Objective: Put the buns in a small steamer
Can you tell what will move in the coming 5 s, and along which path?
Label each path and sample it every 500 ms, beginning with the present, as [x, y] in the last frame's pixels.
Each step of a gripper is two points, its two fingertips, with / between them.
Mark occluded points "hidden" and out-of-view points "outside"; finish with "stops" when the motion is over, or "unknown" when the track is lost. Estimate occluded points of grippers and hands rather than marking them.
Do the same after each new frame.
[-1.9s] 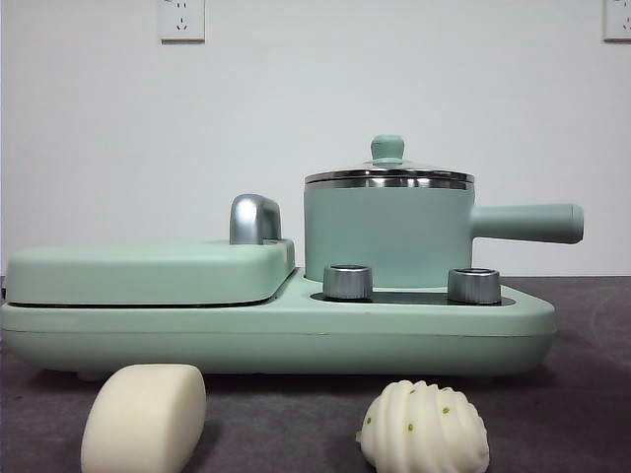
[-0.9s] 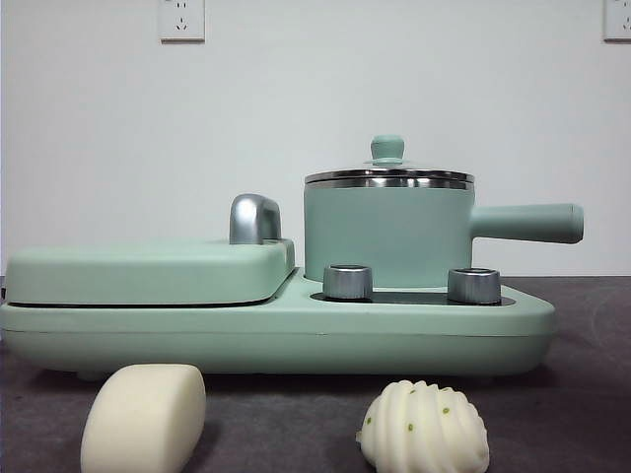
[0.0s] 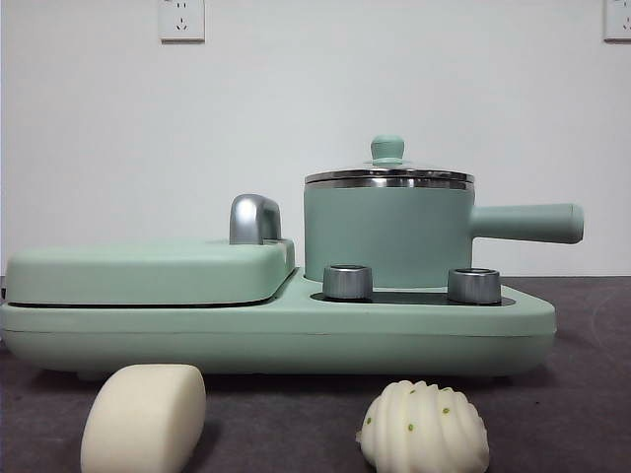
left gripper: outside outside outside outside outside [199, 24]/[242, 9] [295, 65]/[336, 42] [360, 112]/[401, 92] [374, 152]/[412, 141] [381, 153]/[409, 144] [385, 156]/[408, 149]

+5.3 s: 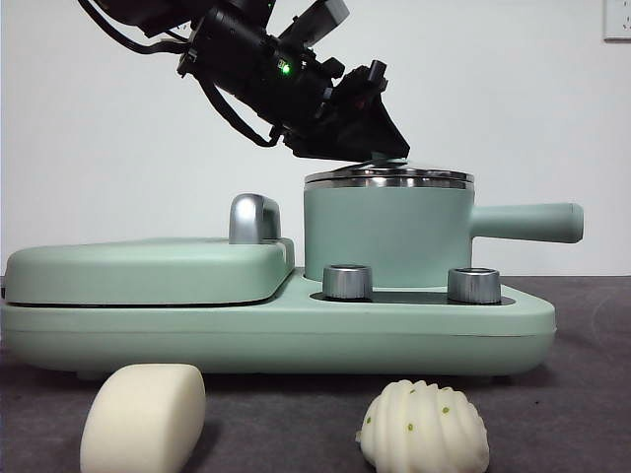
glass lid with green knob: [388, 167] [388, 167] [387, 164] hidden hidden [199, 39] [199, 34] [199, 34] [199, 34] [199, 38] [176, 52]
left gripper: [386, 160]/[408, 153] [390, 160]/[408, 154] [388, 158]/[405, 152] outside outside [207, 6]/[227, 2] [209, 4]/[228, 0] [209, 4]/[228, 0] [209, 4]/[228, 0] [209, 7]/[229, 3] [188, 25]/[207, 21]

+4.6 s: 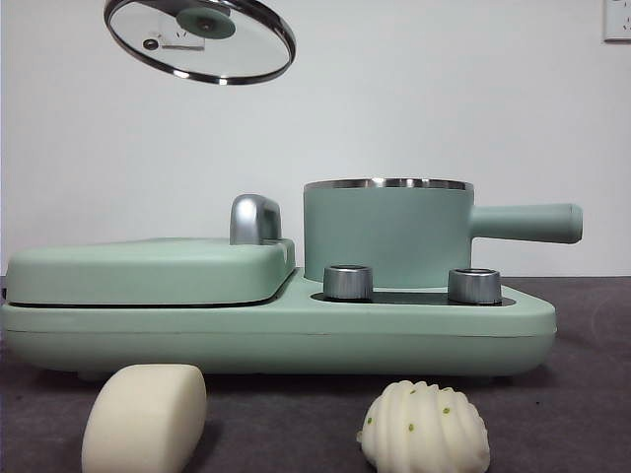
glass lid with green knob: [199, 38] [172, 54] [168, 56] stops
smooth white bun: [144, 422] [144, 422] [144, 422] [144, 422] [147, 419] [169, 358] [260, 181] [358, 95] [370, 165] hidden hidden
left gripper: [209, 8]/[229, 4] [184, 28]/[204, 24] [179, 29]/[199, 25] stops
right gripper: outside [458, 0]/[477, 28] [276, 99]/[317, 125] [120, 275]/[196, 253] [103, 388]/[175, 346] [141, 371]/[202, 337] [235, 169]/[297, 164] [335, 76]/[391, 88] [350, 161]/[397, 166] [347, 215]/[393, 217] [350, 96]/[411, 98]

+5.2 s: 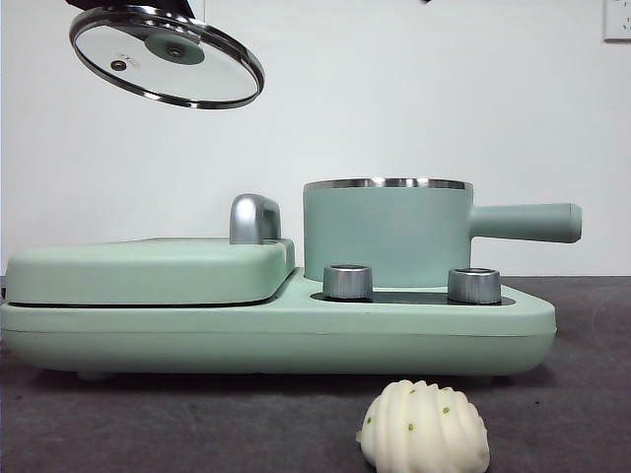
ridged bun with green specks: [424, 432] [424, 432] [424, 432] [424, 432] [424, 432] [425, 426] [430, 341] [430, 178] [410, 89] [405, 120] hidden
right gripper: [361, 0]/[425, 1] [415, 7]/[487, 38] [411, 82]/[472, 110] [404, 206]/[459, 200] [370, 371]/[445, 327] [378, 468]/[441, 416] [395, 375]/[451, 330] [399, 180]/[465, 162] [384, 83]/[442, 83] [382, 131]/[430, 132] [379, 183]/[423, 186]

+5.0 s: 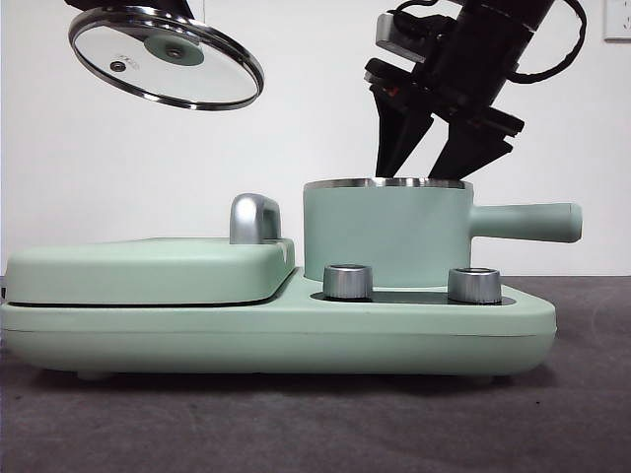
glass lid with green knob: [167, 58] [167, 58] [186, 53] [294, 60] [368, 105] [386, 152] [388, 158] [388, 164] stops
left gripper: [178, 31]/[198, 27] [179, 30]/[198, 27] [197, 26]/[217, 22] [300, 34]/[319, 29] [370, 86]/[388, 79] [388, 143]/[406, 137] [389, 151]/[407, 145] [390, 159]/[408, 152] [390, 161]/[408, 154] [356, 143]/[390, 134] [292, 106]/[330, 87]
right gripper: [378, 189]/[422, 192] [406, 37]/[456, 58] [533, 66]/[586, 86] [611, 54]/[624, 77] [623, 49]/[629, 72] [622, 48]/[629, 72] [623, 50]/[629, 73] [623, 50]/[629, 73] [623, 50]/[629, 73] [623, 50]/[629, 73] [594, 75]/[629, 101]

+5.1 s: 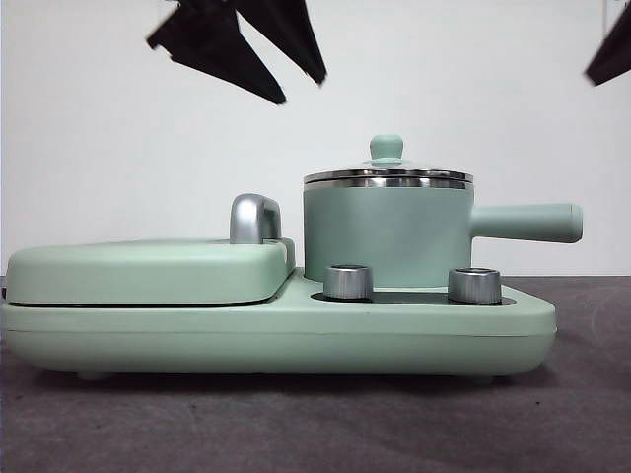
left gripper: [284, 102]/[322, 81] [156, 134]/[199, 109] [105, 127]/[134, 108] [81, 125]/[88, 116] [19, 110]/[27, 100] outside outside outside outside outside outside
right gripper: [590, 79]/[629, 104] [506, 86]/[557, 113] [491, 81]/[525, 102] [500, 69]/[506, 79] [497, 60]/[503, 70] [496, 58]/[502, 68] [495, 56]/[501, 66] [535, 45]/[541, 55] outside outside outside

